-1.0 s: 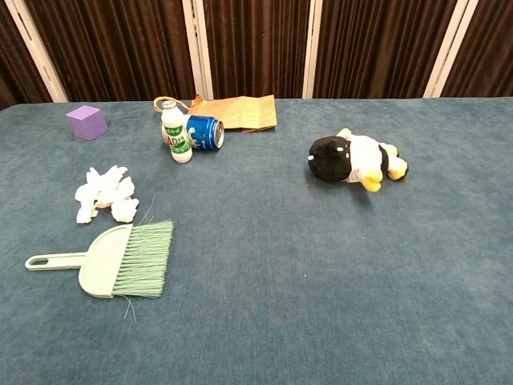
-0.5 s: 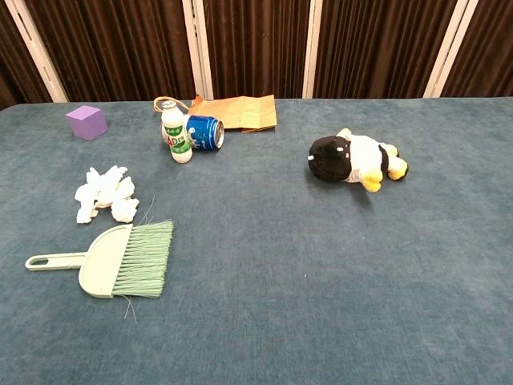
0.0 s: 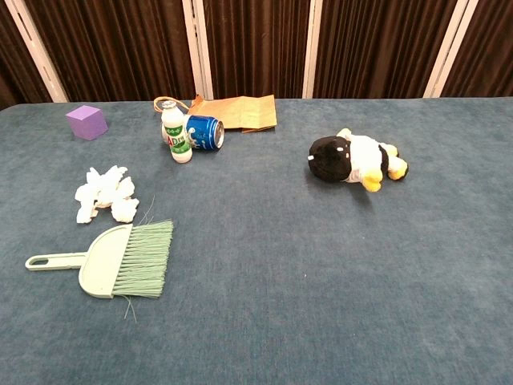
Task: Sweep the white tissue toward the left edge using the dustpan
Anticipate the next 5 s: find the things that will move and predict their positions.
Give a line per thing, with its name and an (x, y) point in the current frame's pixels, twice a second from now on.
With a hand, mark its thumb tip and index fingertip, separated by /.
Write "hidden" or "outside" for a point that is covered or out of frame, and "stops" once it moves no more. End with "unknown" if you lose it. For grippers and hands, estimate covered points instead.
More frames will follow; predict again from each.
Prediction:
light green hand brush: (115, 260) (115, 260) (115, 260) (115, 260) (124, 251) (158, 213) (163, 197) (87, 182) (18, 149) (101, 200) (57, 197)
crumpled white tissue: (107, 194) (107, 194) (107, 194) (107, 194) (107, 194) (107, 194) (105, 194) (88, 193) (41, 191) (44, 196) (45, 196)
robot hand with orange fingertips: outside (0, 241)/(1, 218) (41, 259)/(49, 238) (63, 271)/(71, 251) (73, 258)/(79, 240) (106, 203)/(112, 187) (115, 183)/(122, 170) (62, 184)/(67, 172) outside (67, 196)/(75, 181) (13, 185)/(15, 170)

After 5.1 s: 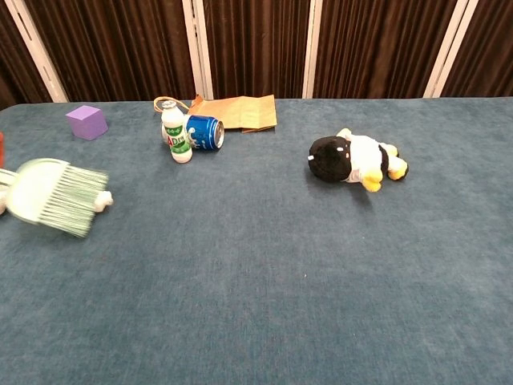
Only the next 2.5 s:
light green hand brush: (42, 193) (5, 119) (76, 188) (19, 185) (2, 154) (66, 179)
crumpled white tissue: (45, 196) (38, 194) (38, 197) (32, 194) stops
robot hand with orange fingertips: (0, 183)/(0, 168) outside (23, 176)/(31, 161) outside outside (53, 201)/(62, 182)

